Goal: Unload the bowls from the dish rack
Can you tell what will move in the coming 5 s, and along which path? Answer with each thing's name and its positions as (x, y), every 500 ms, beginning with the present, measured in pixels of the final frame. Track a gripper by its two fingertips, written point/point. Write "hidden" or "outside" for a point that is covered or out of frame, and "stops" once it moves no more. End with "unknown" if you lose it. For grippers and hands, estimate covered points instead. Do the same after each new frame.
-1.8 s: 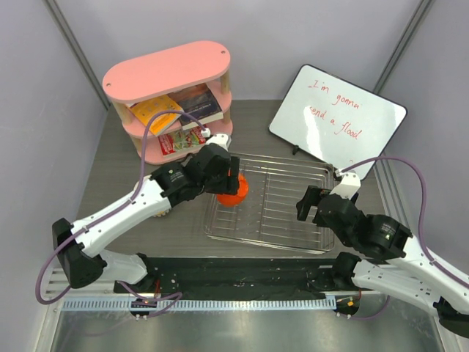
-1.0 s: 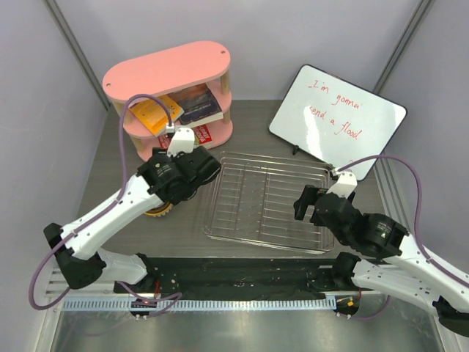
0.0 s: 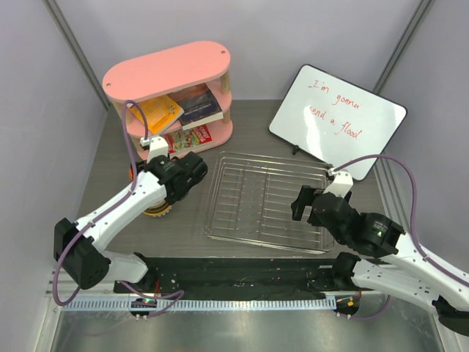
orange bowl: (145, 173) (155, 180) (154, 182) (153, 186) (152, 189) stops
robot's left gripper: (133, 184)/(152, 177) (142, 185)/(160, 181) (142, 185)/(161, 181) (140, 186)/(164, 181) (141, 172)/(168, 165) (127, 178)/(153, 173) (114, 182)/(140, 177) (118, 187)/(143, 183) (121, 194)/(147, 191) (123, 194)/(149, 192) (131, 190)/(158, 189)

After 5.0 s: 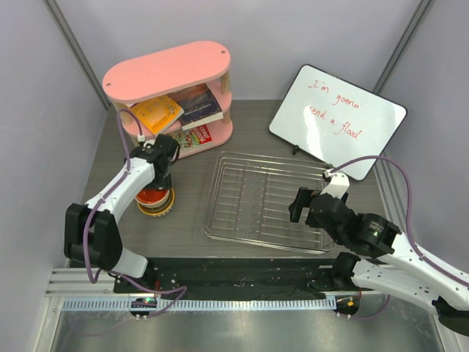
wire dish rack: (270, 202) (270, 202) (270, 202) (270, 202) (270, 202) (270, 202) (270, 202) (270, 202) (269, 202) (266, 199) (253, 192)
robot's left gripper: (131, 191)/(157, 189) (133, 192)/(160, 190) (127, 184)/(155, 180) (135, 177)/(163, 173) (139, 182)/(165, 179) (140, 181)/(167, 177) (176, 172)/(202, 172) (195, 188)/(212, 189) (209, 194)/(214, 195) (208, 198)/(209, 198) (194, 196)/(194, 196)

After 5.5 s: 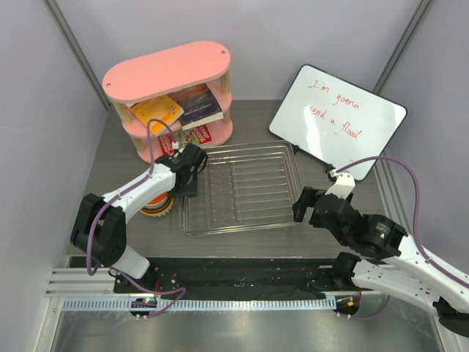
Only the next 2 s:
robot's left gripper: (174, 195)/(188, 195) (174, 183)/(198, 183) (172, 166)/(197, 162) (122, 159)/(150, 143) (142, 191)/(166, 172)
robot's right gripper: (294, 206)/(321, 208) (294, 206)/(321, 208) (296, 206)/(323, 208) (269, 140)/(302, 140) (248, 169)/(276, 170)

